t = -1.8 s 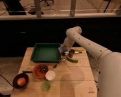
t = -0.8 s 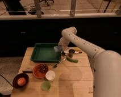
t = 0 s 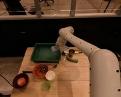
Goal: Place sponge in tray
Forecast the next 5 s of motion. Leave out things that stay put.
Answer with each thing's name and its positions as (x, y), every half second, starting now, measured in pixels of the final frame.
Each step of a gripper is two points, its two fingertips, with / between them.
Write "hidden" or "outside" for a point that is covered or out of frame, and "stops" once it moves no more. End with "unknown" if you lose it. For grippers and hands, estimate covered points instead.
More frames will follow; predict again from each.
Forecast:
blue sponge: (55, 48) (54, 49) (53, 49) (52, 49) (52, 48) stops
robot's right gripper: (58, 49)/(57, 48) (56, 49)/(56, 48) (55, 49)/(54, 48) (54, 49)/(54, 48) (54, 48)/(53, 48) stops

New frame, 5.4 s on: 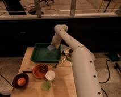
blue sponge: (51, 48) (52, 48) (52, 47) (52, 48) (53, 50) (54, 52) stops
robot's right gripper: (54, 48)/(53, 47) (54, 48)/(53, 47) (55, 48)/(53, 47) (58, 49)/(51, 44) (59, 50)/(50, 43) (56, 48)/(53, 45) (55, 47)/(54, 46) stops

